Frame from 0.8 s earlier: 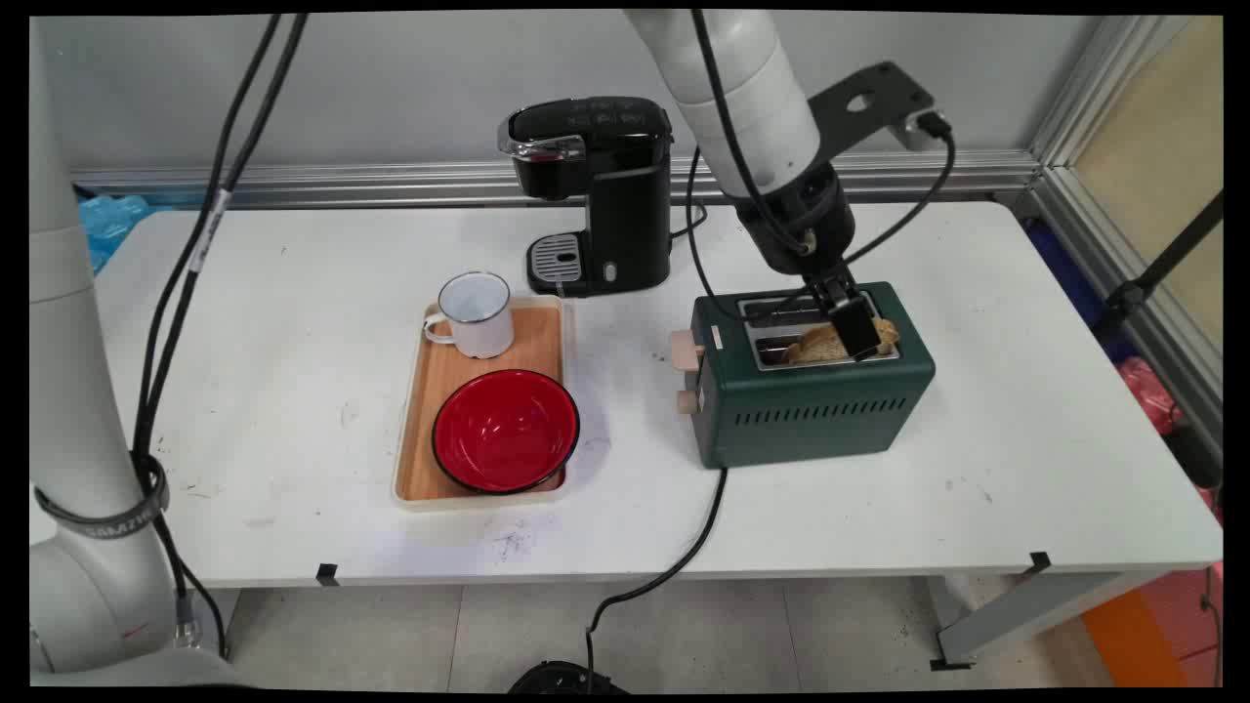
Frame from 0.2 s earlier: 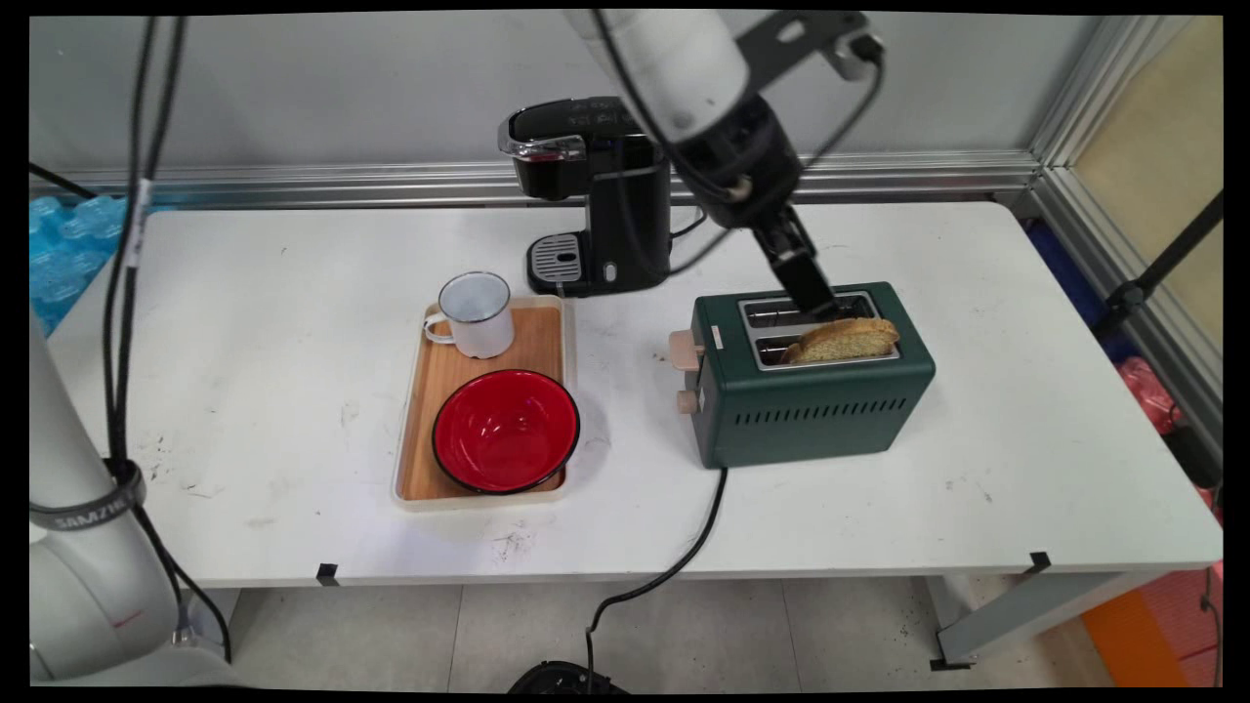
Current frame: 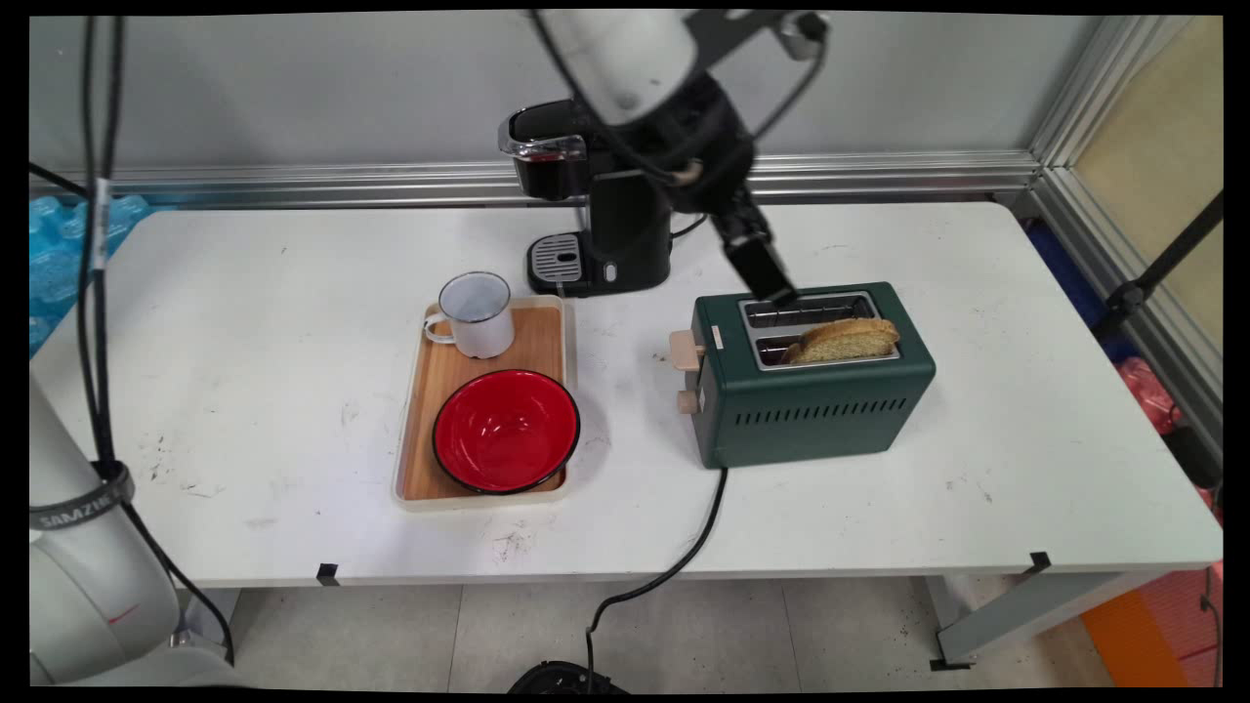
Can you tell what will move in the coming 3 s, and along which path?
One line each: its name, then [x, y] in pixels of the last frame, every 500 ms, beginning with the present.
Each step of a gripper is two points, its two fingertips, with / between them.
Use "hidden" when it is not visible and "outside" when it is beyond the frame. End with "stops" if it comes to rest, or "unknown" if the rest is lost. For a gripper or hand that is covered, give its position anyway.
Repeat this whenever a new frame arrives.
beige toaster lever: [684, 350] [684, 350] [684, 350] [684, 350] [684, 351] [685, 365] [684, 378]
black robot gripper: [775, 299]/[787, 303] [681, 305]/[700, 310] [628, 319]/[650, 324] [640, 334]/[663, 337] [657, 343]/[679, 343] [663, 363]/[685, 359] [663, 377]/[683, 373]

